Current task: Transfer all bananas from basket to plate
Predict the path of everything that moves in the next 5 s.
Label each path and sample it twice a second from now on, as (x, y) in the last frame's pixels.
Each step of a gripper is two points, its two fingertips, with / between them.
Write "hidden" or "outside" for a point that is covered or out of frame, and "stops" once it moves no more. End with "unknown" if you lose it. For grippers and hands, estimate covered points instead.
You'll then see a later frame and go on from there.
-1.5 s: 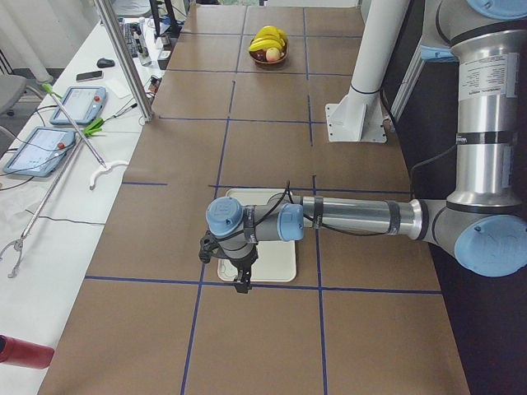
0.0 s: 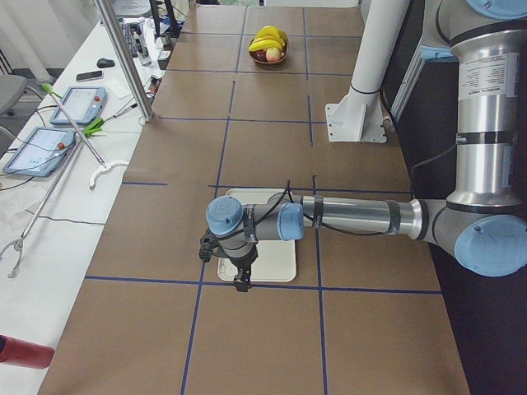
yellow banana: (268, 32) (268, 32) (268, 32) (268, 32) (268, 32) (268, 32) (267, 31) (266, 30) (260, 29) (254, 28) (249, 30)
robot's left gripper: (248, 286)/(255, 258) (248, 285)/(255, 257) (249, 285)/(255, 257) (249, 285)/(255, 257) (249, 285)/(255, 257) (249, 285)/(256, 257) (250, 284)/(256, 256) (250, 284)/(256, 256) (247, 280)/(255, 253) (224, 255)/(235, 230) (207, 228)/(219, 205)
robot's right gripper: (260, 2)/outside (259, 7)/(262, 1) (263, 20)/(267, 14) (267, 29)/(272, 22) (269, 34)/(273, 27) (270, 37)/(273, 31) (270, 36)/(272, 33) (268, 32)/(270, 29) (264, 22)/(265, 19) (257, 21)/(258, 18) (253, 31)/(254, 30)

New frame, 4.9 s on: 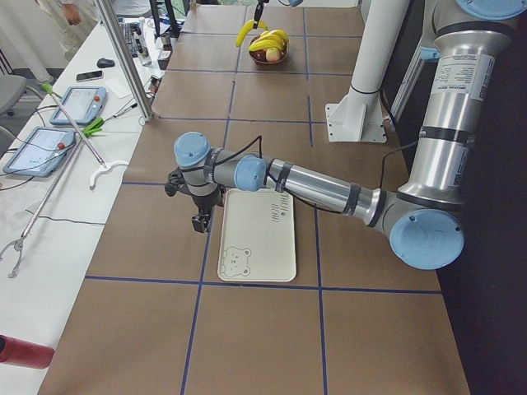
yellow banana: (249, 28) (248, 42) (246, 56) (247, 66) (250, 71) (251, 76) (252, 82) (253, 86) stops
robot's left gripper: (207, 231)/(220, 208) (207, 212)/(219, 189) (227, 182)/(235, 160) (243, 147)/(240, 125) (252, 115)/(243, 95) (252, 99)/(241, 81) (250, 94)/(239, 77) (250, 94)/(238, 78) (253, 96)/(242, 80) (254, 95)/(244, 82) (251, 93)/(247, 87)
robot's right gripper: (254, 28)/(254, 27) (249, 50)/(250, 50) (248, 62)/(250, 63) (250, 64)/(251, 66) (254, 69)/(255, 72) (256, 76)/(257, 78) (260, 81)/(261, 83) (263, 83)/(264, 85) stops

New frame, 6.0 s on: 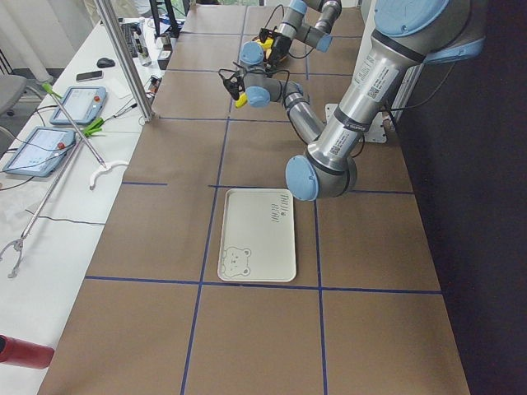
yellow banana: (254, 95) (252, 137) (251, 177) (249, 214) (247, 251) (246, 258) stops
robot's left gripper: (250, 100)/(245, 94) (243, 134)/(239, 128) (245, 187)/(241, 180) (239, 239)/(236, 231) (240, 263)/(236, 253) (241, 257)/(234, 232) (239, 241)/(233, 216) stops
robot's right gripper: (264, 74)/(266, 80) (253, 66)/(257, 67) (251, 52)/(252, 48) (254, 36)/(254, 31) (256, 34)/(255, 29) (259, 32)/(258, 27) (272, 29)/(269, 22) (279, 29)/(276, 23) (278, 33)/(276, 27) (279, 36)/(276, 31) (278, 37)/(277, 34)

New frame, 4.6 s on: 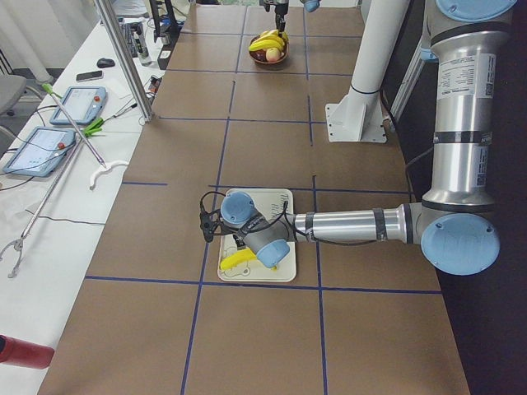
yellow banana: (274, 35) (273, 33) (267, 33) (259, 32) (250, 32) (245, 42) (243, 62) (246, 70) (251, 75) (255, 81) (256, 81)
robot's left gripper: (238, 241)/(233, 216) (238, 241)/(233, 216) (238, 240)/(233, 215) (238, 238)/(233, 213) (233, 217)/(233, 192) (232, 173)/(228, 150) (238, 130)/(228, 110) (239, 107)/(225, 90) (244, 95)/(229, 79) (249, 93)/(236, 78) (249, 92)/(239, 80)
robot's right gripper: (279, 37)/(276, 33) (278, 37)/(277, 34) (273, 27)/(272, 24) (265, 19)/(264, 16) (255, 27)/(254, 25) (252, 41)/(251, 40) (252, 65)/(251, 64) (256, 79)/(255, 79) (261, 86)/(260, 86) stops

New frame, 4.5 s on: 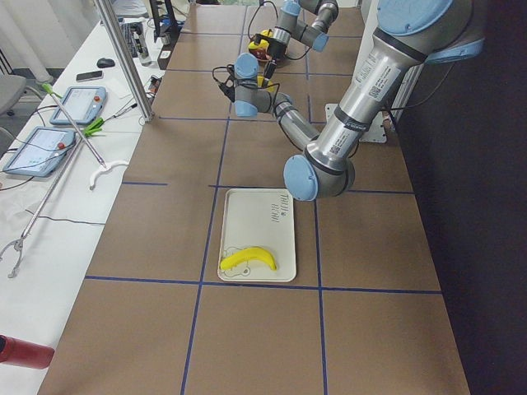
yellow banana: (255, 81) (256, 81) (256, 81) (254, 101) (252, 129) (250, 157) (249, 189) (247, 224) (248, 236) stops
robot's left gripper: (249, 93)/(235, 78) (249, 92)/(239, 80) (246, 89)/(241, 83) (245, 90)/(240, 85) (236, 111)/(231, 106) (235, 154)/(230, 148) (237, 207)/(233, 201) (240, 236)/(236, 229) (236, 249)/(230, 232) (230, 226)/(224, 202) (230, 210)/(225, 186)
robot's right gripper: (262, 87)/(261, 87) (263, 87)/(262, 87) (263, 87)/(262, 87) (266, 83)/(263, 83) (259, 74)/(258, 73) (248, 62)/(249, 56) (252, 50)/(250, 42) (253, 43)/(251, 36) (253, 43)/(251, 36) (256, 41)/(254, 33) (262, 38)/(259, 30)

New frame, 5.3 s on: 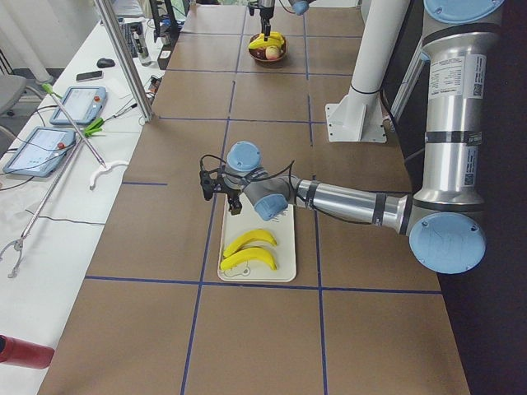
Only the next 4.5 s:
yellow banana: (265, 43) (265, 43) (265, 42) (265, 42) (265, 39) (264, 36) (262, 43) (260, 50) (258, 57) (261, 64)
robot's left gripper: (231, 209)/(225, 185) (232, 209)/(227, 185) (234, 209)/(229, 185) (235, 207)/(229, 184) (235, 206)/(230, 183) (236, 203)/(230, 181) (236, 174)/(229, 153) (239, 136)/(230, 116) (244, 110)/(236, 90) (253, 88)/(246, 67)
robot's right gripper: (264, 40)/(262, 33) (270, 45)/(267, 37) (272, 44)/(270, 37) (272, 42)/(271, 39) (272, 42)/(271, 38) (272, 37)/(270, 34) (267, 38)/(266, 35) (262, 46)/(260, 45) (263, 57)/(262, 57) (268, 66)/(267, 66)

